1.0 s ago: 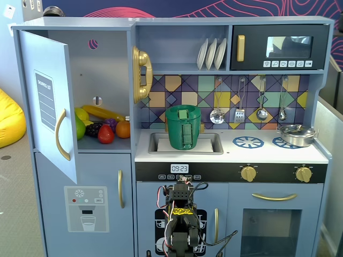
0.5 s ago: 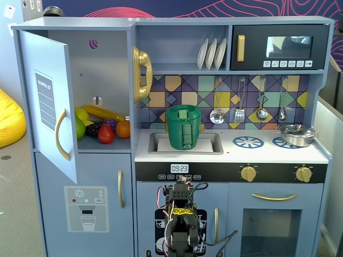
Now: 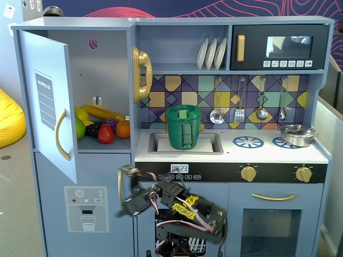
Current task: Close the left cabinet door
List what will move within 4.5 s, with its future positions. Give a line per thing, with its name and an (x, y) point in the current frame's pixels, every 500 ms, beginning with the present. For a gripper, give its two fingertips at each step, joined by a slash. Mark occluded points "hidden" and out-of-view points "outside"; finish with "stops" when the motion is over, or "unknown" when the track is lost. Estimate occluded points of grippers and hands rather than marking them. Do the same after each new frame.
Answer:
blue cabinet door with shopping list: (48, 103) (48, 103) (50, 102) (59, 99) (68, 95) (75, 92) (79, 90) stops
black robot gripper: (116, 216)/(118, 214) (51, 207)/(53, 200) (35, 195)/(37, 189) (47, 175)/(51, 167) (73, 161)/(77, 154) (94, 157)/(99, 151) (116, 162)/(122, 157) (141, 180)/(146, 177) (166, 198)/(170, 197) (181, 209)/(184, 209)

